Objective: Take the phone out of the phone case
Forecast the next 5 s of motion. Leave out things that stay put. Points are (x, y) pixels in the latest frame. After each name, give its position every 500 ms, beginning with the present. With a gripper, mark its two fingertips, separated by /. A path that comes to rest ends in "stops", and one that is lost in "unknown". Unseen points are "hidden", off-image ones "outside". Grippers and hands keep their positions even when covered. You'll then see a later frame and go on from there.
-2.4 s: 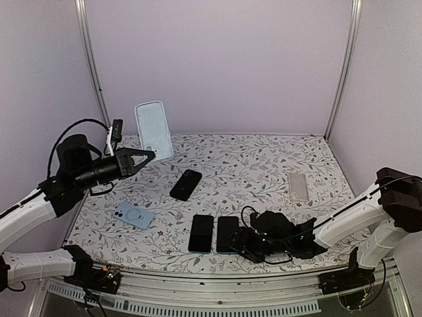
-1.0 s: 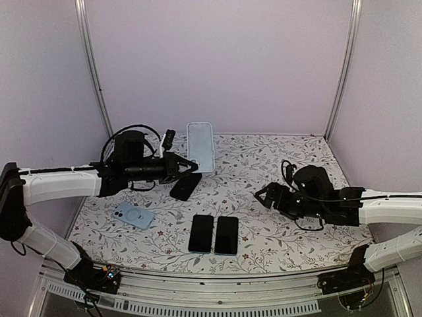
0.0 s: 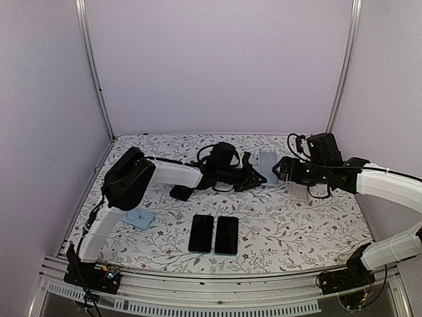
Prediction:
empty light blue phone case: (268, 168) (271, 175) (273, 181) (274, 182) stops
robot's left gripper: (264, 182)/(265, 181) (273, 190)/(274, 189) (271, 193)/(273, 191) (270, 195)/(275, 190) (268, 193)/(275, 187) (264, 195)/(273, 189) (258, 187)/(268, 181) (226, 176)/(241, 171) (186, 171)/(206, 169) (171, 180)/(191, 180) (172, 187)/(192, 187)
robot's right gripper: (274, 169)/(293, 174) (278, 167)/(297, 171) (278, 166)/(298, 169) (277, 165)/(297, 169) (275, 166)/(295, 170) (275, 166)/(294, 169) (273, 164)/(292, 168) (266, 164)/(286, 168) (262, 166)/(282, 171) stops

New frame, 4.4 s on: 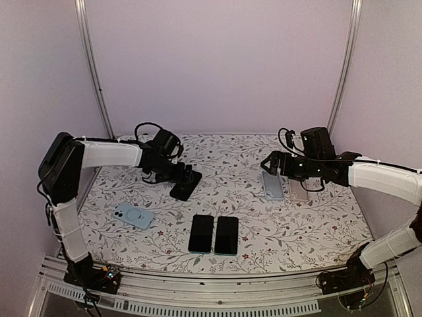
black phone in black case: (186, 185) (186, 185) (187, 185) (188, 185) (189, 186) (203, 183) (225, 182) (234, 183) (235, 181) (242, 178) (247, 176)
robot's left gripper: (172, 179)/(192, 179) (172, 186)/(191, 187) (175, 187)/(196, 191) (178, 187)/(195, 192) (179, 187)/(196, 193) (190, 183)/(207, 190) (212, 181)/(229, 192) (220, 182)/(236, 194) (221, 181)/(237, 193) (230, 173)/(249, 192) (225, 169)/(243, 188)
robot's right gripper: (261, 164)/(282, 170) (261, 165)/(282, 170) (262, 164)/(282, 170) (260, 163)/(279, 169) (251, 166)/(267, 173) (240, 172)/(255, 180) (236, 170)/(249, 180) (239, 169)/(245, 176) (241, 170)/(242, 171) (243, 167)/(244, 169) (245, 168)/(247, 170)

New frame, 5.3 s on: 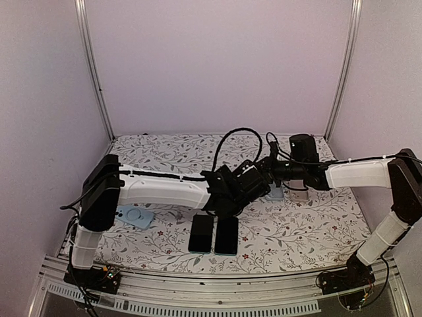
black phone in black case: (249, 176) (245, 172) (250, 173) (247, 171) (235, 164) (230, 153) (231, 144) (230, 148) (228, 154) (226, 158) (225, 156)
robot's left gripper: (221, 172)/(237, 192) (220, 176)/(231, 190) (224, 182)/(227, 187) (232, 180)/(233, 182) (230, 178)/(232, 180) (224, 166)/(226, 166) (230, 160)/(230, 160) (229, 162)/(230, 160) (220, 154)/(222, 151) stops
robot's right gripper: (248, 169)/(249, 171) (250, 164)/(252, 166) (251, 168)/(252, 170) (251, 152)/(257, 167) (258, 133)/(266, 144) (252, 140)/(260, 149) (238, 146)/(242, 153) (234, 145)/(235, 146) (235, 153)/(235, 154) (232, 155)/(232, 156) (230, 154)/(231, 157)

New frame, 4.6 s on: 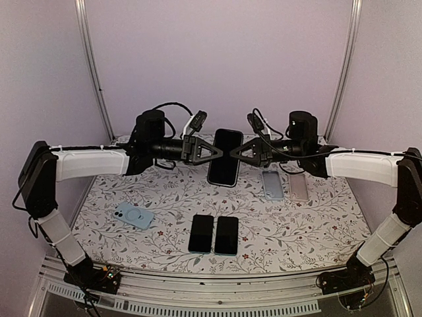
black phone in black case: (225, 158) (226, 156) (216, 140) (216, 135) (216, 136) (214, 134) (212, 130) (213, 127) (213, 125) (214, 126) (216, 127)
robot's left gripper: (222, 155)/(222, 154) (221, 153)/(221, 152) (211, 139)/(211, 137) (209, 133)/(209, 132) (209, 133)/(209, 132) (209, 133)/(209, 132) (207, 128)/(206, 127) (209, 126)/(208, 125) (210, 123)/(209, 122) (209, 126)/(209, 124) (212, 127)/(211, 126)

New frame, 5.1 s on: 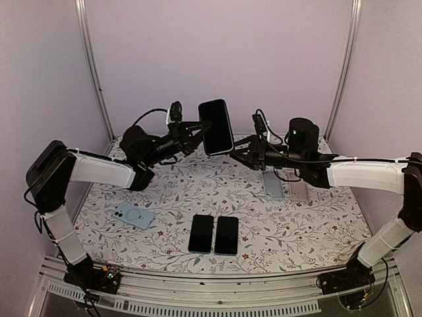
black phone in black case: (216, 127) (217, 129) (214, 136) (214, 138) (215, 138) (215, 139) (204, 136) stops
robot's left gripper: (212, 127)/(211, 125) (214, 127)/(213, 126) (215, 134)/(214, 133) (215, 135)/(214, 133) (217, 134)/(216, 132) (219, 137)/(218, 135) (206, 135)/(206, 133) (202, 132)/(202, 130) (202, 130)/(202, 129) stops
robot's right gripper: (226, 149)/(229, 155) (224, 150)/(224, 151) (222, 159)/(222, 161) (223, 159)/(224, 160) (226, 157)/(227, 157) (227, 158)/(229, 159) (236, 153)/(242, 154) (233, 148)/(236, 151) (225, 151)/(226, 155) stops

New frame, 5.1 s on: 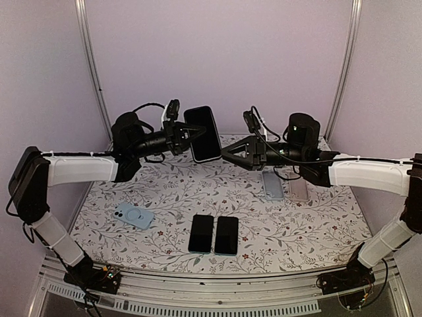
black phone in black case: (202, 135) (207, 135) (211, 136) (214, 135) (213, 133) (212, 132) (215, 126) (217, 122) stops
robot's left gripper: (205, 132)/(205, 130) (207, 133)/(207, 131) (213, 133)/(213, 132) (218, 134)/(217, 132) (219, 133)/(218, 130) (218, 137)/(216, 130) (210, 145)/(209, 140) (209, 148)/(209, 145) stops
robot's right gripper: (222, 152)/(223, 157) (221, 154)/(223, 159) (220, 154)/(222, 159) (219, 151)/(221, 155) (219, 150)/(219, 151) (219, 149)/(219, 150) (221, 143)/(221, 144) (222, 137)/(222, 138) (223, 136)/(223, 137) (220, 138)/(220, 140) (220, 138)/(220, 139)

